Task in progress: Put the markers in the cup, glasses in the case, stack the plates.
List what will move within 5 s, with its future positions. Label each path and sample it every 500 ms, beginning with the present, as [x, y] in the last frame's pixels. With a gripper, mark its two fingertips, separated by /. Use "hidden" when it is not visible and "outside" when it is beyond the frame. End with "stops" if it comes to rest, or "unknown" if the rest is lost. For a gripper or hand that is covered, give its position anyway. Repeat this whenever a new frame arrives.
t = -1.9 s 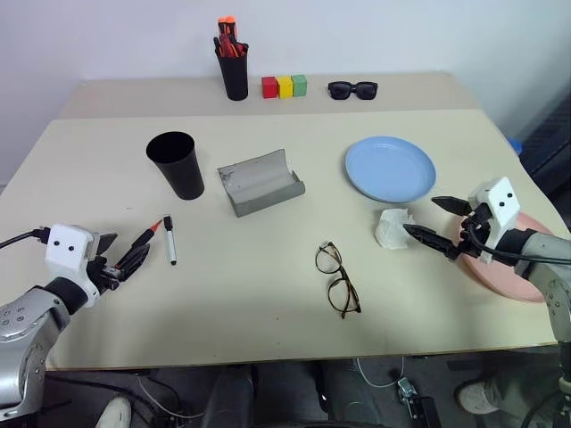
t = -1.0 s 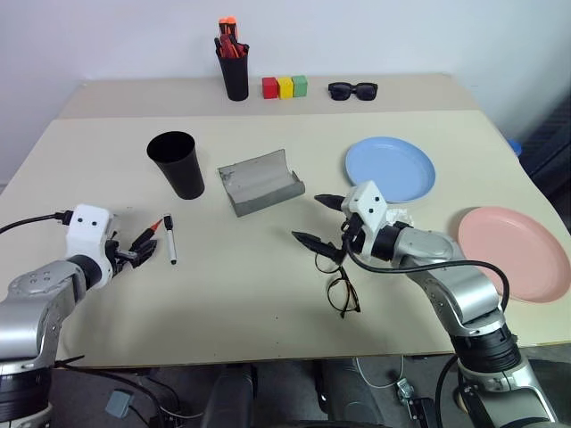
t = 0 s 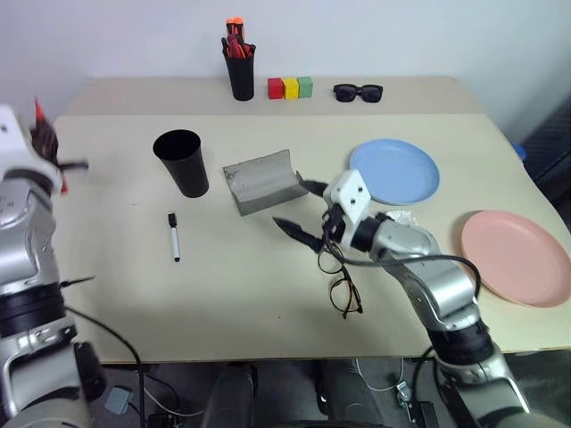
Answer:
red and black marker: [51, 146] [134, 120] [180, 141] [188, 162] stops
white marker with black cap: [170, 240] [170, 240] [170, 240] [170, 240] [151, 216] [103, 156] [131, 71] [158, 104] hidden [186, 167] [186, 167]
grey glasses case: [260, 183] [260, 183] [260, 183] [260, 183] [260, 183] [260, 183] [260, 183] [260, 183] [260, 183] [260, 183] [272, 196]
left gripper: [41, 119]/[47, 120] [127, 95]/[134, 96] [148, 84]/[175, 86] [96, 123]/[146, 123] [100, 171]/[136, 169] [75, 123]/[93, 123] [126, 53]/[133, 54] [153, 86]/[161, 86] [158, 80]/[199, 91] [228, 159]/[250, 171] [267, 207]/[277, 216]
right gripper: [298, 181]/[272, 218] [280, 149]/[247, 180] [272, 137]/[236, 167] [284, 150]/[255, 186] [293, 174]/[273, 216] [288, 176]/[268, 218] [285, 137]/[256, 172] [293, 131]/[260, 162] [295, 140]/[265, 171] [356, 171]/[329, 207] [378, 193]/[352, 230]

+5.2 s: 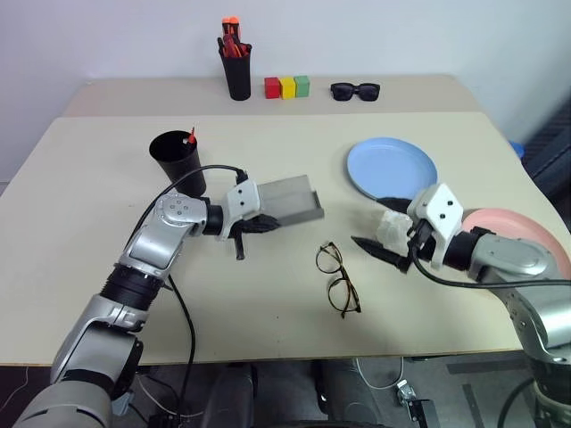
grey glasses case: [279, 204] [284, 222] [284, 222] [280, 223] [280, 223] [280, 223] [280, 225] [278, 235] [279, 244] stops
tortoiseshell eyeglasses: [338, 279] [342, 281] [344, 283] [356, 264] [279, 211] [278, 229] [280, 228] [277, 231] hidden hidden hidden
blue plate: [390, 169] [390, 169] [390, 169] [390, 169] [390, 169] [390, 169] [390, 169] [390, 169] [390, 169] [432, 197] [485, 233]
left gripper: [274, 218]/[281, 224] [279, 219]/[281, 248] [248, 227]/[255, 255] [221, 210]/[236, 235] [215, 210]/[231, 232] [217, 210]/[227, 222] [255, 182]/[259, 184] [271, 207]/[276, 210] [272, 220]/[275, 225] [280, 210]/[283, 214] [296, 210]/[298, 213]
right gripper: [376, 200]/[351, 236] [364, 249]/[339, 270] [349, 267]/[338, 275] [357, 259]/[352, 265] [284, 209]/[280, 214] [280, 205]/[284, 235] [322, 214]/[316, 243] [355, 230]/[342, 257] [381, 182]/[362, 203] [411, 217]/[401, 226] [453, 250]/[443, 258]

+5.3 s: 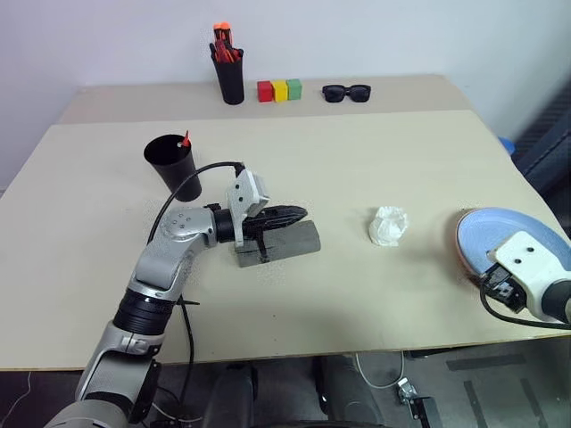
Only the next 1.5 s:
crumpled white tissue: [393, 228] [398, 230] [459, 219] [483, 247]
left gripper: [305, 210]/[308, 213] [303, 224]/[306, 228] [292, 221]/[295, 225] [271, 210]/[274, 214]
right gripper: [477, 270]/[467, 277] [415, 228]/[391, 246] [454, 210]/[439, 219] [473, 212]/[440, 223]

